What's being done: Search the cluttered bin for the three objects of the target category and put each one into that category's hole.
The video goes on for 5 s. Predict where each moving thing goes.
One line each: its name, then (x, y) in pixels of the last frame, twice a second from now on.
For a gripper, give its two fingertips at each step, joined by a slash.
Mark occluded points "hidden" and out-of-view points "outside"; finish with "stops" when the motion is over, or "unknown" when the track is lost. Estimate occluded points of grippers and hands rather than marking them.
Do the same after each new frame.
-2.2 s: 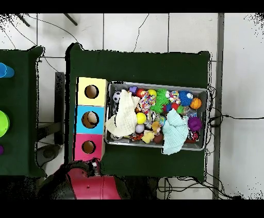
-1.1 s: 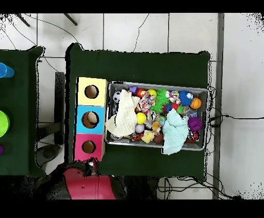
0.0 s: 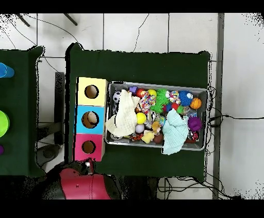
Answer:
gripper: (81, 161)/(91, 158) (82, 160)/(91, 158) (84, 161)/(93, 158) (95, 153)/(104, 151) (110, 143)/(120, 143) (115, 143)/(124, 142) (114, 145)/(123, 144) (116, 145)/(124, 144) (116, 141)/(125, 140) (118, 135)/(127, 133) (122, 121)/(130, 120)

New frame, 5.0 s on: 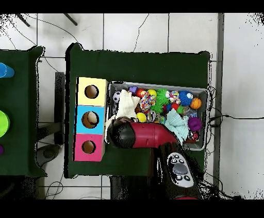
gripper: (122, 121)/(130, 120) (124, 104)/(132, 103) (129, 97)/(137, 96) (135, 96)/(143, 96) (141, 95)/(149, 95) (146, 95)/(154, 95) (145, 101)/(153, 100) (144, 103)/(152, 102) (146, 103)/(150, 102) (148, 102)/(148, 102) (148, 102)/(148, 102)

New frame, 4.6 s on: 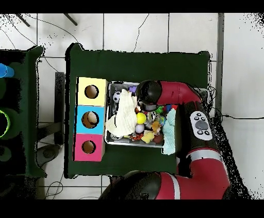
gripper: (148, 102)/(148, 102) (147, 102)/(147, 102) (141, 97)/(141, 97) (135, 92)/(135, 92) (130, 90)/(131, 90) (126, 94)/(135, 93) (128, 101)/(136, 99) (131, 103)/(139, 102) (134, 102)/(142, 100) (139, 98)/(146, 96) (141, 97)/(149, 96)

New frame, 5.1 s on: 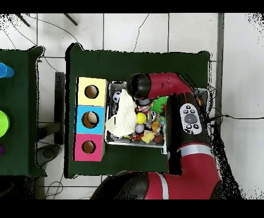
multicolored patterned cloth: (147, 102) (147, 102) (146, 103) (146, 104) (144, 105) (139, 105) (121, 101) hidden hidden hidden hidden
gripper: (141, 98)/(149, 96) (142, 100)/(150, 98) (147, 99)/(148, 99) (148, 100)/(148, 100) (145, 103)/(145, 103) (138, 101)/(138, 101) (119, 93)/(119, 93) (95, 84)/(95, 84) (82, 76)/(82, 76) (84, 84)/(84, 84) (92, 89)/(92, 89)

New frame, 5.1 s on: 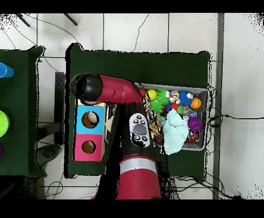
gripper: (93, 89)/(93, 89) (95, 87)/(95, 87) (96, 92)/(96, 92) (95, 94)/(95, 94) (95, 95)/(95, 95) (90, 94)/(96, 94) (91, 94)/(96, 94) (93, 94)/(93, 94) (92, 94)/(92, 94) (86, 92)/(89, 92) (82, 90)/(92, 90)

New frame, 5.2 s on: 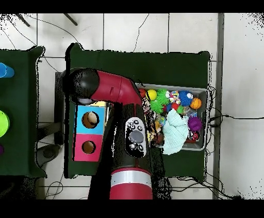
gripper: (83, 90)/(92, 91) (84, 91)/(92, 92) (91, 94)/(91, 94) (92, 92)/(92, 92) (94, 87)/(94, 87) (93, 88)/(93, 88) (88, 96)/(88, 96) (88, 95)/(88, 95) (126, 87)/(126, 87) (169, 89)/(169, 89) (170, 90)/(170, 90)

